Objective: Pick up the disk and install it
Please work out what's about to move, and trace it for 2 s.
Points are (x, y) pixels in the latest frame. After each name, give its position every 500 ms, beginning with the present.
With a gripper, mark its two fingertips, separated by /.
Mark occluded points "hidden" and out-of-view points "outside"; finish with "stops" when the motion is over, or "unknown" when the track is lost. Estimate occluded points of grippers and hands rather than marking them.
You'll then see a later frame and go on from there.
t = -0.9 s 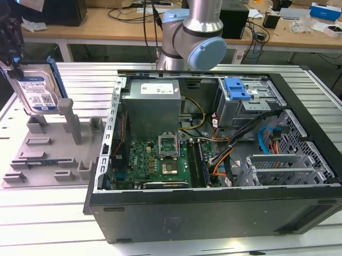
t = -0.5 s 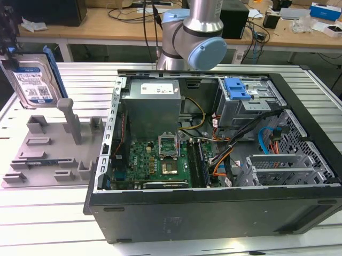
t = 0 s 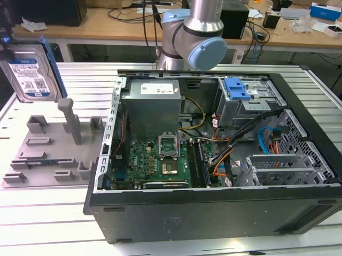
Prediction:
hard disk in blue caddy: (31, 71) (28, 63) (24, 51) (21, 45) (18, 38)
gripper: (14, 54)/(9, 60) (8, 42)/(3, 48) (3, 32)/outside outside outside

